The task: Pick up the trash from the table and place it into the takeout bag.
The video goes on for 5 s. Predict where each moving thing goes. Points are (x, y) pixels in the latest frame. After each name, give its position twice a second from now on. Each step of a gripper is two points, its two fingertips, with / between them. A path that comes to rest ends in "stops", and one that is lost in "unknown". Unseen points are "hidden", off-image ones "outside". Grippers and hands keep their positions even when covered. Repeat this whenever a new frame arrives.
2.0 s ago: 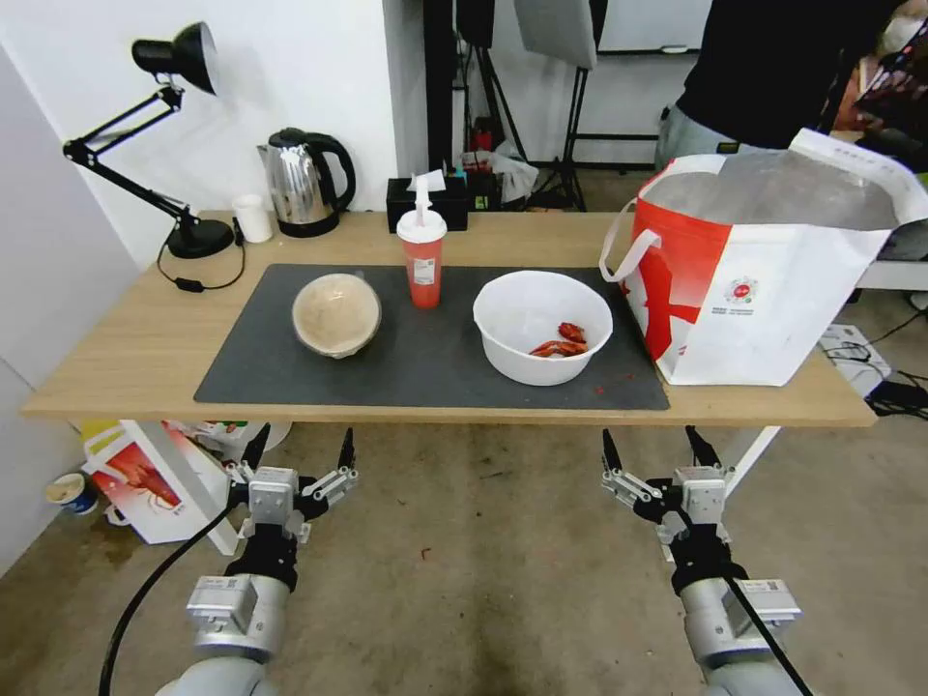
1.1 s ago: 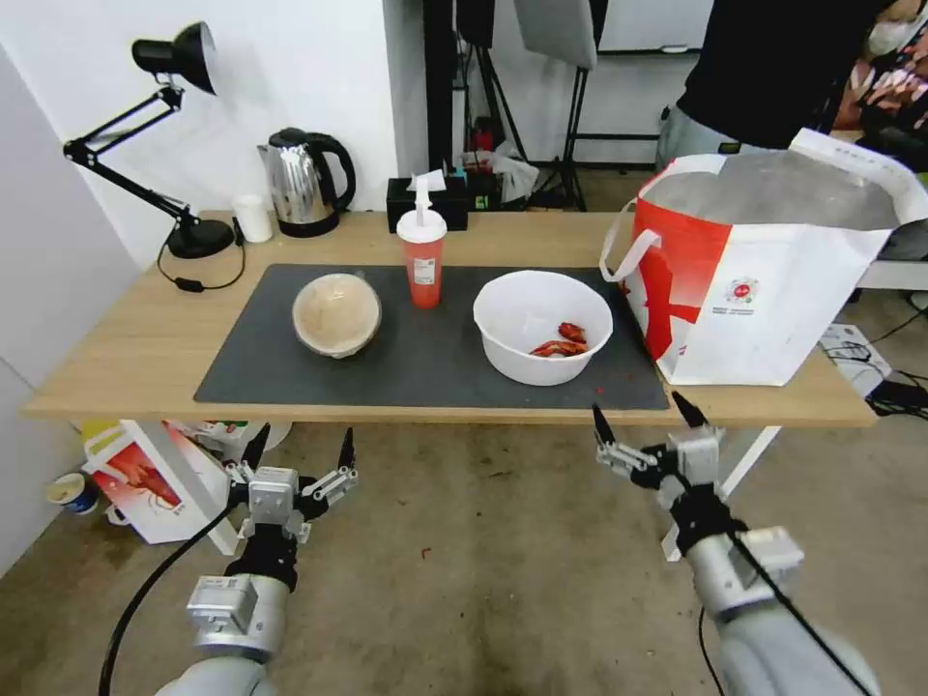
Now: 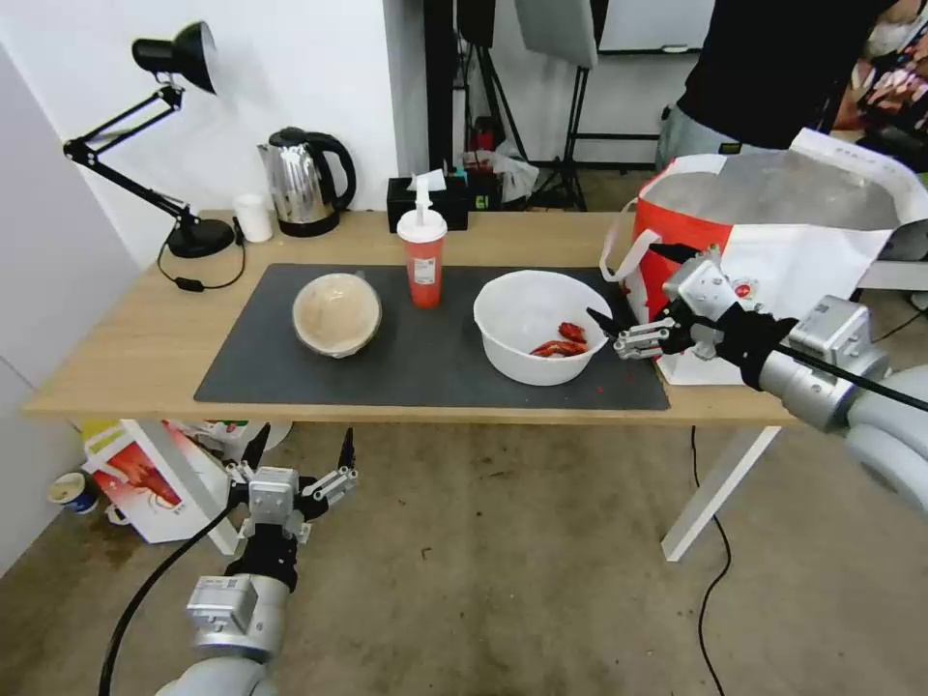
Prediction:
robot's right gripper: (649, 249)/(589, 310) (601, 249)/(569, 328) (586, 252)/(560, 330) (540, 259)/(519, 329) (522, 263)/(503, 330) (496, 257)/(469, 311) (472, 291)/(434, 331) (499, 306)/(456, 341) (512, 272)/(467, 305) (520, 288)/(476, 321) (526, 299)/(483, 331)

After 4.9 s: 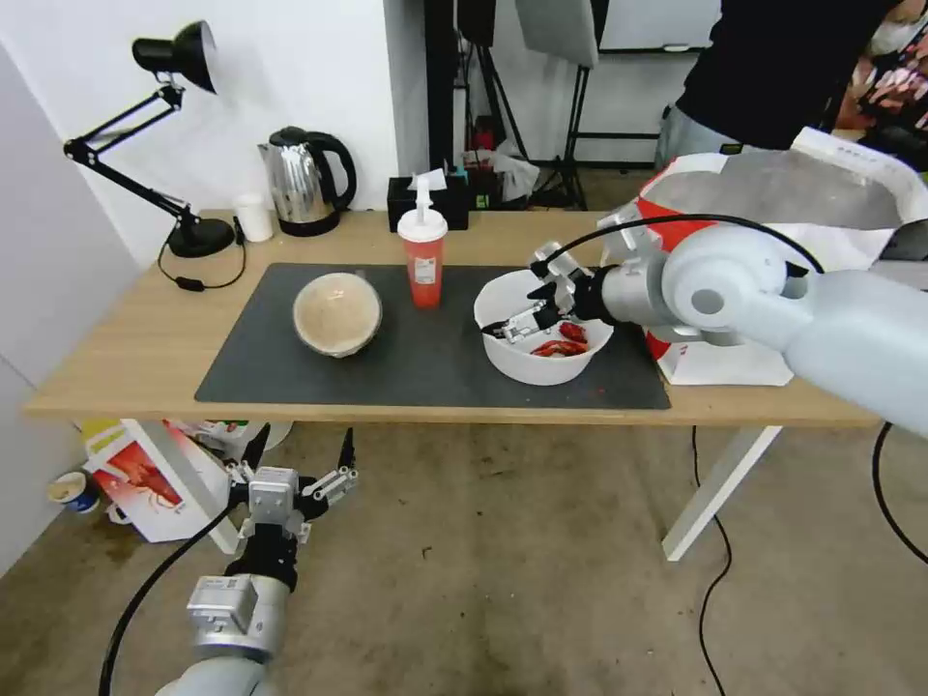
robot's right gripper: (527, 296)/(484, 328) (522, 306)/(480, 339) (520, 313)/(480, 348) (526, 326)/(488, 363) (540, 329)/(503, 366) (541, 331)/(504, 366) (544, 332)/(508, 367) (547, 331)/(511, 367) (546, 330)/(510, 365) (534, 337)/(509, 362) (518, 350)/(514, 355)

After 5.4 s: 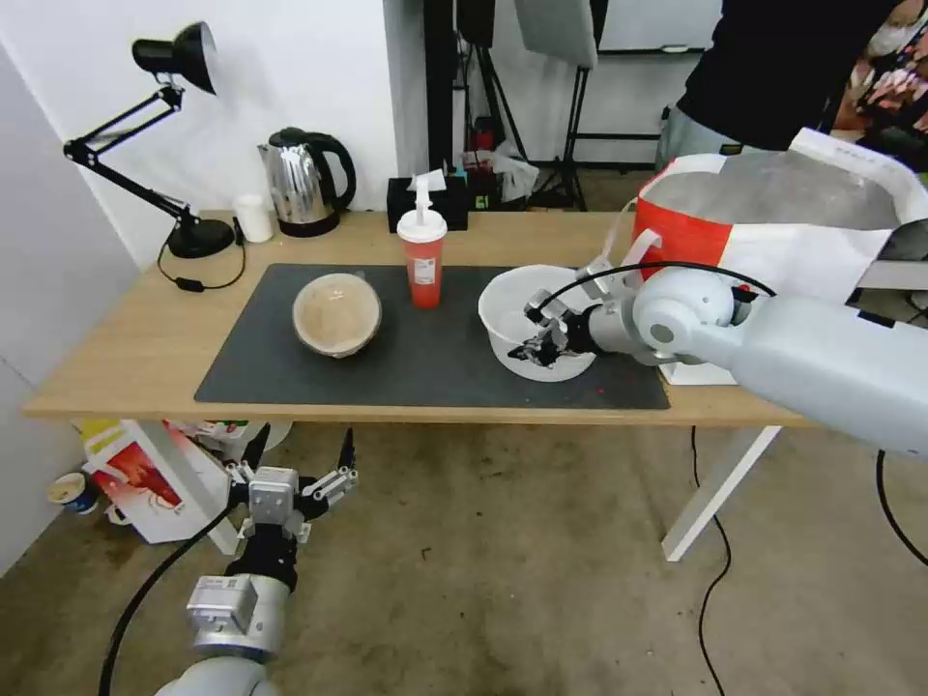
white plastic bowl with food scraps: (545, 322) (546, 323) (550, 319) (554, 285) (558, 215) (577, 130) (618, 85) (679, 109) (723, 147) (744, 178) (757, 199)
robot's right gripper: (513, 357)/(513, 357) (510, 352)/(509, 352) (507, 328)/(507, 328) (508, 292)/(508, 292) (512, 221)/(512, 221) (527, 116)/(527, 116) (576, 60)/(576, 60) (643, 98)/(643, 98) (683, 141)/(683, 142) (713, 176)/(713, 176) (718, 199)/(716, 200)

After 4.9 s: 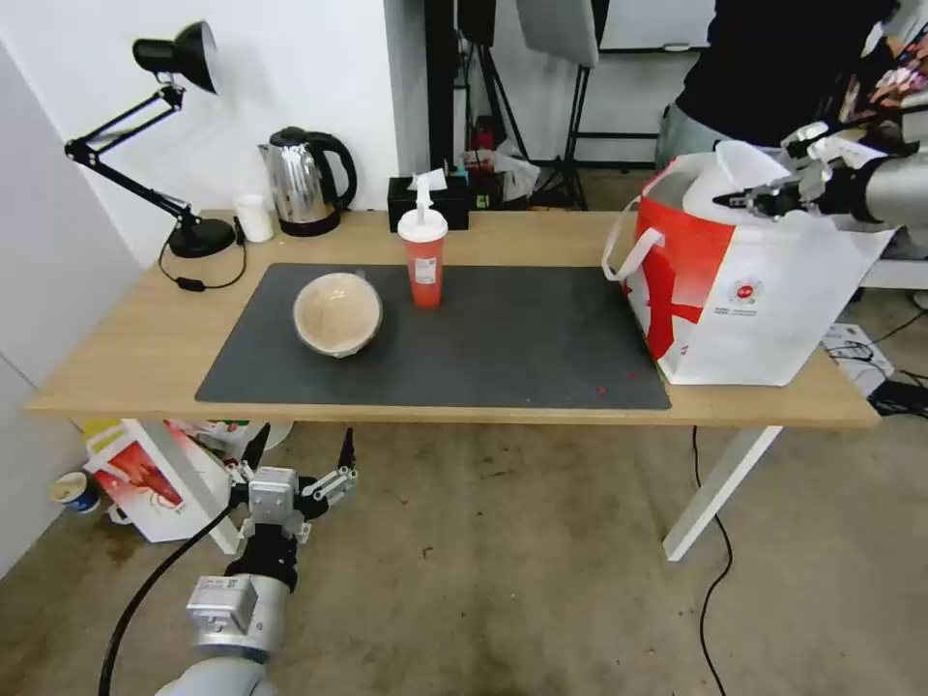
robot's right gripper: (718, 199)/(717, 199) (727, 191)/(702, 202) (749, 179)/(697, 202) (767, 52)/(696, 77) outside (876, 93)/(744, 104) (836, 197)/(714, 200) (798, 242)/(682, 246) (777, 302)/(671, 297) (754, 342)/(657, 332) (739, 367)/(647, 356)

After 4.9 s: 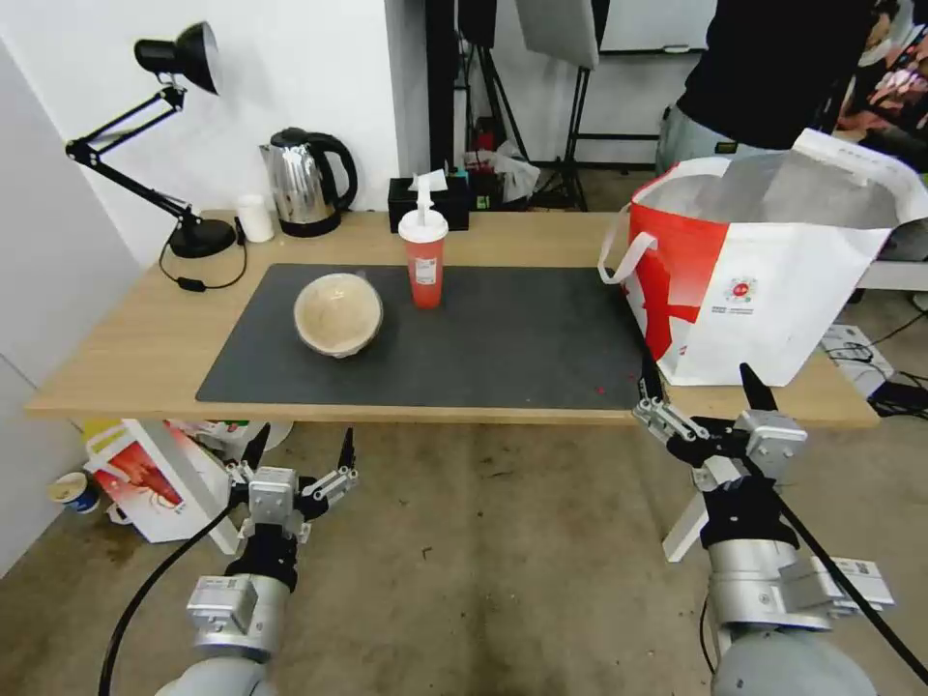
robot's right gripper: (743, 362)/(649, 351) (734, 384)/(641, 373) (718, 407)/(627, 397) (699, 423)/(610, 417) (692, 432)/(603, 427) (691, 427)/(602, 424) (696, 420)/(605, 419) (693, 421)/(603, 419) (618, 327)/(538, 351) (524, 274)/(461, 328) (512, 249)/(449, 276)

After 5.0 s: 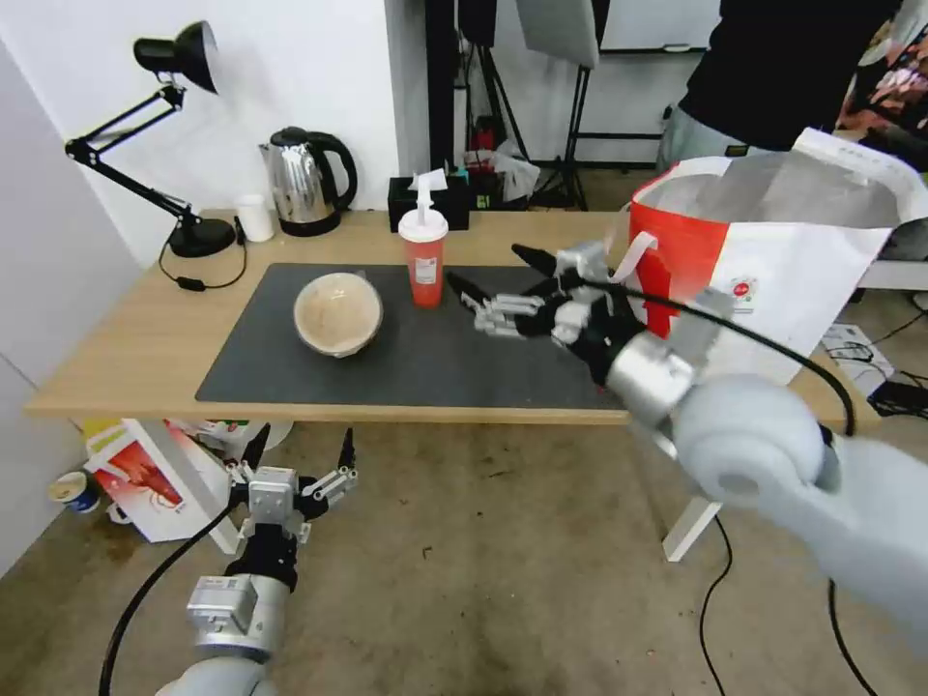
robot's right gripper: (512, 249)/(449, 276) (489, 230)/(432, 246) (485, 247)/(430, 265) (498, 238)/(444, 254) (484, 231)/(433, 244) (470, 235)/(422, 247) (469, 240)/(422, 251) (461, 243)/(414, 253) (453, 246)/(406, 258) (447, 245)/(401, 257) (444, 246)/(399, 256)

